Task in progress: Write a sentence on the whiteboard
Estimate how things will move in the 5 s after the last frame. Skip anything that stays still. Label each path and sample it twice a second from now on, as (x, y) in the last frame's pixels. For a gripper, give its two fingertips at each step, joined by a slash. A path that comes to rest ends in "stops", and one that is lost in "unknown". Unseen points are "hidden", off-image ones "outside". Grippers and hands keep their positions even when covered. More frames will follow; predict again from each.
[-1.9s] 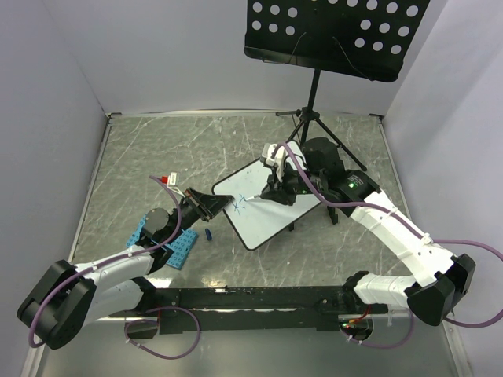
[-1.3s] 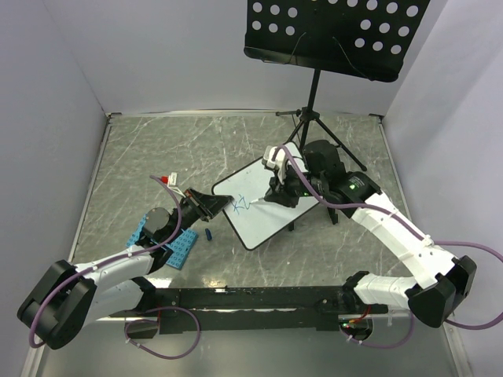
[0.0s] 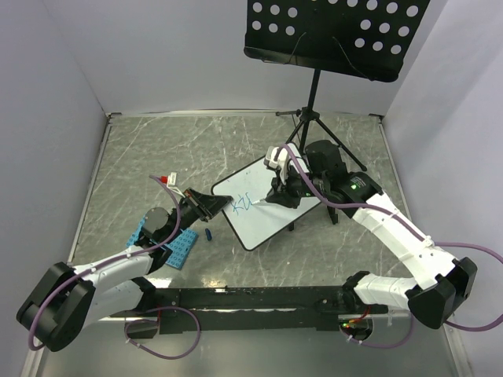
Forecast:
small black-framed whiteboard: (266, 196) (267, 197) (268, 198) (268, 198) (267, 197) (269, 203) (271, 206) (273, 208) stops
white marker with blue tip: (266, 200) (263, 193) (265, 190) (267, 187) (273, 196) (279, 187) (279, 188) (280, 188) (279, 188) (278, 182) (280, 178)
robot's right gripper: (266, 199)/(267, 196) (263, 193)/(264, 190) (264, 188)/(265, 185) (267, 188)/(268, 185) (273, 196)/(274, 193) (281, 186)/(282, 183) (282, 188)/(283, 185) (281, 188)/(282, 185) (280, 187)/(281, 184) (279, 181)/(280, 178) (281, 177)/(282, 175)

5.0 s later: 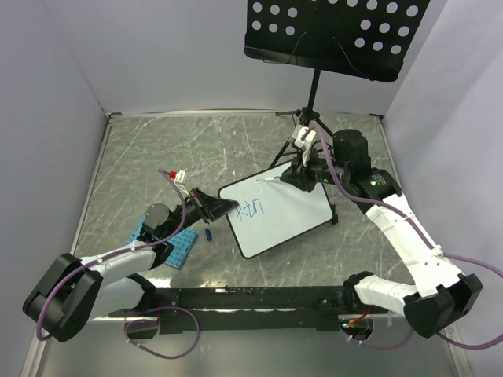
white marker with blue tip: (281, 177) (281, 181) (284, 193) (283, 196) (280, 194) (278, 194) (281, 196) (281, 192) (282, 192) (285, 194) (287, 188)
robot's right gripper: (281, 177)/(282, 174) (281, 180)/(282, 177) (284, 195)/(285, 192) (283, 194)/(284, 191) (280, 189)/(281, 186) (277, 194)/(279, 191) (281, 196)/(282, 194) (281, 192)/(282, 189) (282, 192)/(283, 189) (285, 195)/(286, 192) (286, 187)/(288, 184)

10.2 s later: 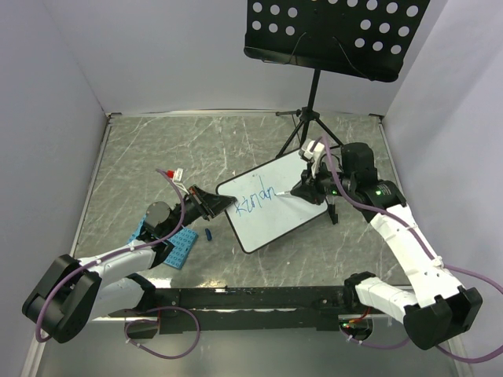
white marker with blue tip: (292, 192) (293, 188) (294, 185) (293, 179) (290, 180) (293, 187) (295, 182) (299, 176) stops
robot's right gripper: (291, 191)/(293, 189) (293, 185)/(295, 183) (294, 183)/(296, 181) (293, 178)/(295, 176) (290, 179)/(292, 177) (293, 187)/(294, 185) (296, 181)/(298, 179) (299, 175)/(301, 173) stops

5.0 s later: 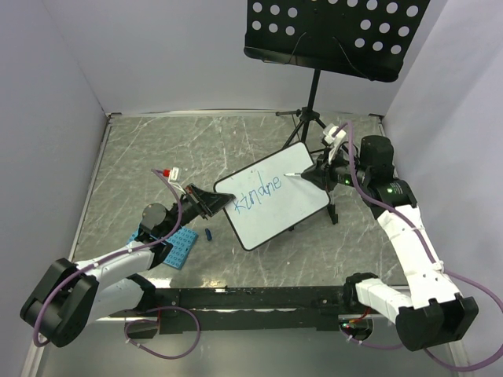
white marker with blue tip: (301, 174) (299, 177) (300, 181) (300, 185) (308, 177) (309, 172) (305, 173) (305, 178) (305, 184) stops
robot's right gripper: (302, 174)/(304, 172) (299, 176)/(300, 174) (301, 179)/(303, 177) (300, 185)/(302, 182) (309, 175)/(310, 173) (310, 169)/(312, 167) (304, 172)/(306, 170) (306, 179)/(308, 176) (307, 183)/(309, 180) (303, 182)/(305, 180) (307, 182)/(309, 179)

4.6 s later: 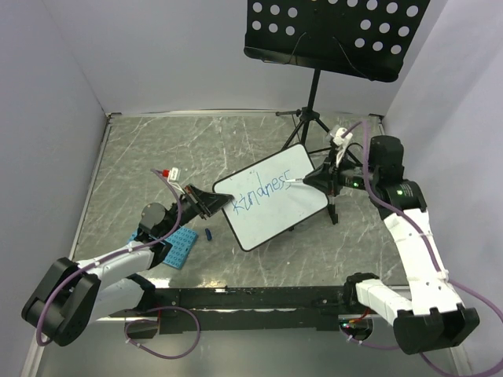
small black-framed whiteboard: (270, 198) (270, 199) (270, 199) (270, 200) (270, 200) (270, 200) (269, 194) (272, 185) (274, 179) stops
white marker with blue tip: (303, 181) (306, 183) (309, 181) (311, 180) (312, 179) (313, 178) (292, 196) (277, 206) (271, 208) (273, 209) (275, 213)
robot's left gripper: (232, 195)/(232, 195) (231, 196)/(232, 196) (231, 196)/(231, 196) (231, 197)/(231, 197) (231, 197)/(231, 197) (231, 197)/(231, 197) (232, 194)/(232, 194) (240, 182)/(240, 182) stops
robot's right gripper: (304, 179)/(305, 177) (307, 182)/(309, 180) (310, 181)/(312, 178) (312, 181)/(314, 178) (312, 181)/(314, 179) (314, 178)/(315, 175) (297, 190)/(299, 187) (273, 208)/(273, 205) (271, 207)/(271, 204) (274, 211)/(275, 208) (275, 213)/(275, 210)

